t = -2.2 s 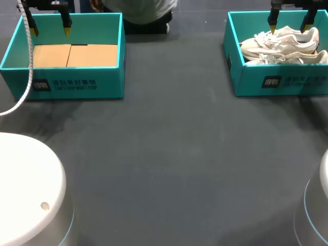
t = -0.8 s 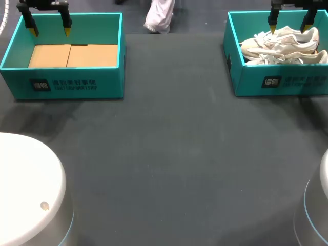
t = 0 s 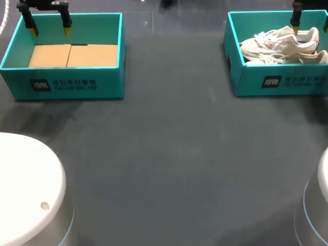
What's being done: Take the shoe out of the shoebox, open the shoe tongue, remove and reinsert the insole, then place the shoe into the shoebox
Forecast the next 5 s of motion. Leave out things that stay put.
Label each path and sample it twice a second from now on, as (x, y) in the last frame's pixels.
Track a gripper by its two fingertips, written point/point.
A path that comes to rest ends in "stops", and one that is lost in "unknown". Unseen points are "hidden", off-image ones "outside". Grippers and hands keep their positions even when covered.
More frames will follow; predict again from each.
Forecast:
white sneaker: (288, 67) (288, 67) (288, 67) (288, 67) (288, 67) (288, 67) (288, 67) (287, 65) (286, 63) (286, 57) (287, 49)
robot's right gripper: (296, 34)/(323, 31) (309, 38)/outside (313, 48)/outside (316, 55)/outside (316, 61)/outside (315, 65)/outside (315, 68)/outside (316, 71)/(325, 71) (318, 69)/(324, 69) (320, 62)/(326, 62) (324, 50)/outside

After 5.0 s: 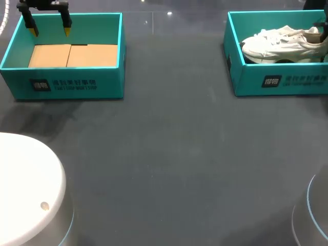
white sneaker: (287, 49) (290, 36) (291, 27) (290, 21) (282, 23) (259, 47) (237, 68) (233, 73) (220, 93) (204, 117) (192, 129)
robot's right gripper: (324, 50)/outside outside outside outside outside (310, 42)/(316, 41) (287, 64)/(294, 64) (284, 69)/(291, 69) (272, 86)/(278, 85) (256, 109)/(261, 108) (244, 120)/(249, 119)

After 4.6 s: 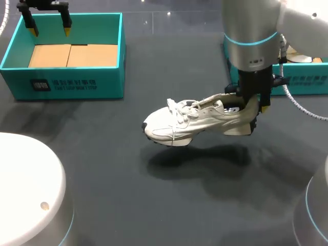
white sneaker: (202, 120) (190, 132) (185, 141) (181, 150) (178, 155) (174, 157) stops
robot's right gripper: (254, 111)/(259, 110) (241, 122)/(246, 122) (233, 135)/(239, 134) (231, 144)/(236, 144) (226, 148)/(231, 148) (221, 150)/(226, 149) (215, 153)/(225, 152) (204, 143)/(233, 141) (214, 128)/(241, 120) (227, 128)/(248, 116) (235, 132)/(247, 118)

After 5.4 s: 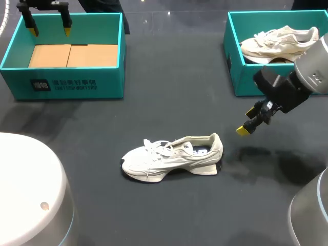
robot's right gripper: (239, 133)/(247, 118) (241, 147)/(245, 127) (245, 151)/(247, 130) (250, 160)/(251, 137) (248, 161)/(247, 138) (247, 161)/(245, 139) (237, 163)/(236, 140) (225, 163)/(225, 141) (215, 164)/(215, 141) (213, 167)/(213, 144) (212, 169)/(211, 146)

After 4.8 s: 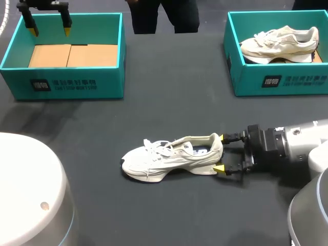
robot's left gripper: (40, 35)/(67, 35) (40, 35)/(67, 35) (40, 35)/(67, 35) (40, 35)/(67, 35) (40, 35)/(67, 35) (40, 35)/(67, 35) (40, 35)/(67, 35) (40, 35)/(67, 35) (40, 35)/(67, 35) (46, 40)/(74, 38) (62, 56)/(92, 54)
robot's right gripper: (213, 168)/(213, 145) (211, 168)/(209, 145) (208, 167)/(205, 144) (204, 168)/(201, 146) (203, 168)/(200, 145) (202, 167)/(198, 145) (202, 167)/(198, 147) stops

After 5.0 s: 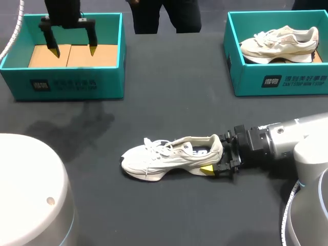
robot's left gripper: (62, 56)/(92, 54) (83, 67)/(114, 66) (85, 66)/(115, 67) (108, 82)/(139, 88) (128, 95)/(158, 103) (134, 95)/(164, 103) (151, 107)/(181, 117) (166, 121)/(195, 132) (170, 131)/(196, 139) (169, 137)/(195, 142) (172, 143)/(195, 147)

